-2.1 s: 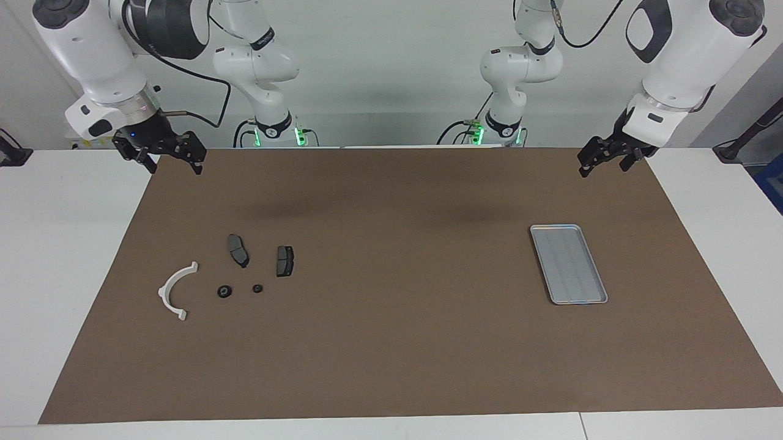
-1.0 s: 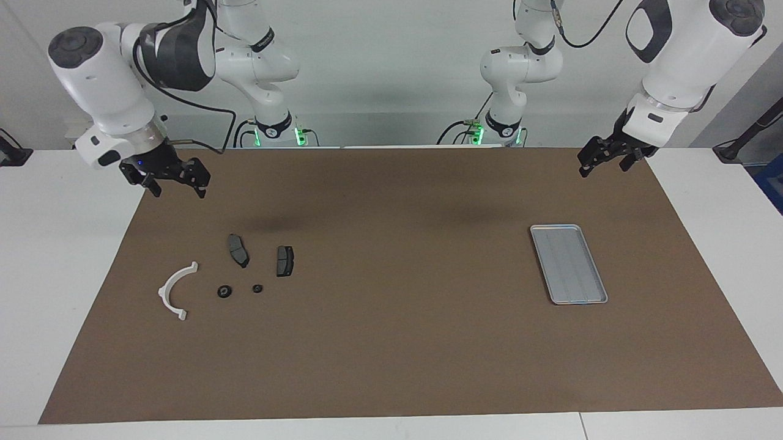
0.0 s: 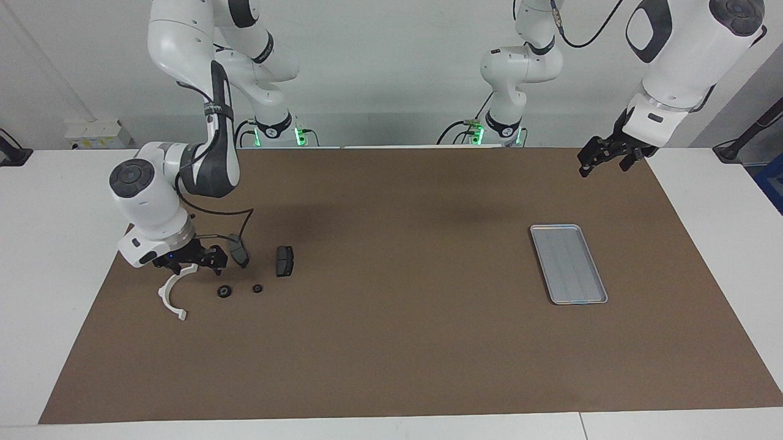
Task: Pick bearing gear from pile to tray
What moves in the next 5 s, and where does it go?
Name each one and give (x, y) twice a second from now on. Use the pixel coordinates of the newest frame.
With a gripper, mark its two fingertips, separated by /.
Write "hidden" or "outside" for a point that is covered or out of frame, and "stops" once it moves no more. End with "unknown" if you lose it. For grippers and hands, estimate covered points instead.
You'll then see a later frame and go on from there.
larger black bearing gear: (224, 291) (224, 291) (224, 291) (224, 291) (224, 291) (224, 291) (224, 290) (223, 286) (327, 238) (380, 236) (390, 240)
robot's right gripper: (180, 272)/(218, 273) (188, 284)/(225, 284) (200, 287)/(236, 287) (201, 291)/(237, 290) (203, 292)/(239, 292) (207, 293)/(237, 293) (216, 294)/(229, 294) (218, 280)/(232, 280) (325, 234)/(338, 237) (375, 232)/(388, 236) (382, 241)/(394, 244)

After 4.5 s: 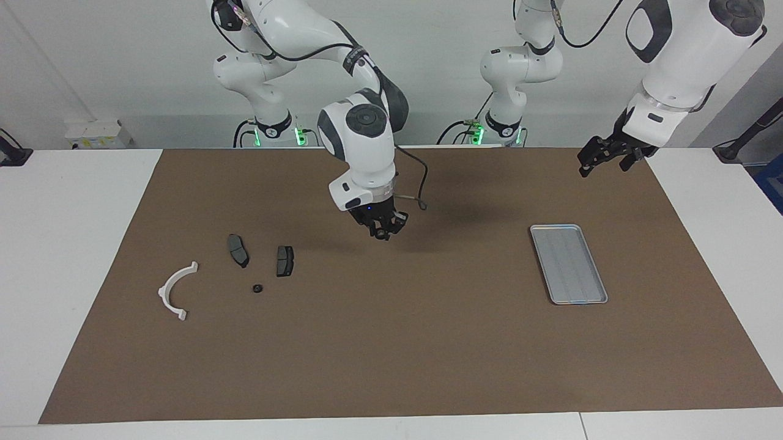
robot's left gripper: (586, 173)/(624, 167) (586, 173)/(624, 167) (586, 173)/(624, 167) (586, 173)/(624, 167) (586, 173)/(624, 167) (574, 173)/(612, 167) (471, 204)/(504, 194) (395, 242)/(424, 229) (383, 249)/(410, 236) (379, 247)/(405, 235) (381, 248)/(403, 237)
robot's right gripper: (375, 234)/(387, 237) (383, 241)/(395, 244) (388, 246)/(399, 248) (376, 243)/(400, 249) (305, 249)/(341, 254) (238, 269)/(273, 268) (235, 275)/(270, 274) (235, 283)/(269, 281) (237, 285)/(271, 284) (248, 288)/(265, 287) (249, 283)/(258, 283)

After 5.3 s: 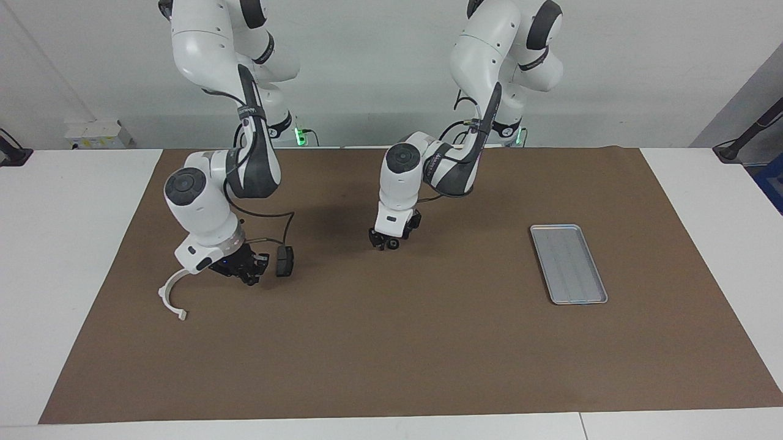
larger black bearing gear: (393, 243) (392, 243) (445, 243) (510, 238) (554, 237) (560, 244) stops
smaller black bearing gear: (251, 281) (254, 271) (280, 264) (349, 241) (389, 231) (388, 243) stops
robot's left gripper: (383, 248)/(402, 239) (389, 248)/(399, 244) (443, 247)/(453, 242) (542, 231)/(554, 229) (549, 238)/(560, 236) (557, 245)/(568, 244) (555, 247)/(568, 245) (518, 250)/(547, 242) (408, 248)/(436, 235) (375, 255)/(402, 241) (381, 256)/(400, 246)
robot's right gripper: (241, 274)/(250, 273) (251, 271)/(261, 271) (275, 263)/(284, 263) (377, 225)/(386, 227) (383, 232)/(391, 234) (385, 241)/(392, 243) (385, 246)/(393, 248) (371, 239)/(403, 248) (268, 262)/(309, 257) (171, 191)/(215, 186) (171, 175)/(215, 170)

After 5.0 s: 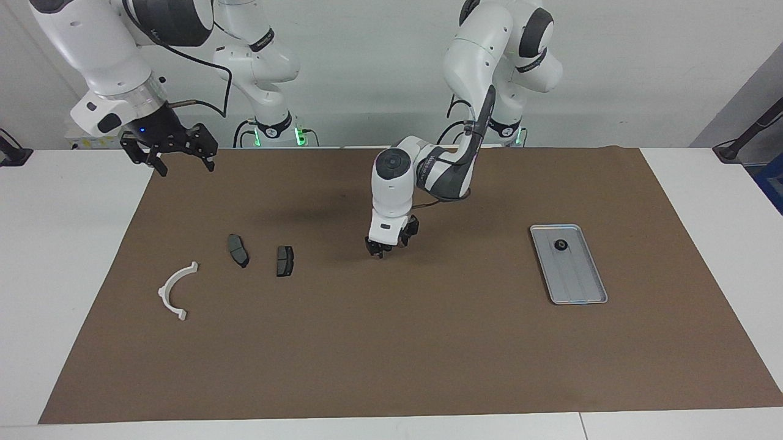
smaller black bearing gear: (388, 247) (383, 251) (382, 251) (441, 250) (512, 248) (559, 262) (571, 272) stops
robot's left gripper: (381, 256)/(401, 245) (380, 256)/(396, 246) (381, 255)/(393, 248) (394, 254)/(401, 250) (506, 247)/(514, 245) (569, 266)/(577, 265) (569, 278)/(577, 277) (567, 278)/(575, 277) (567, 277)/(581, 276) (583, 245)/(618, 242) (592, 181)/(628, 178)
robot's right gripper: (170, 174)/(214, 169) (151, 178)/(195, 177) stops

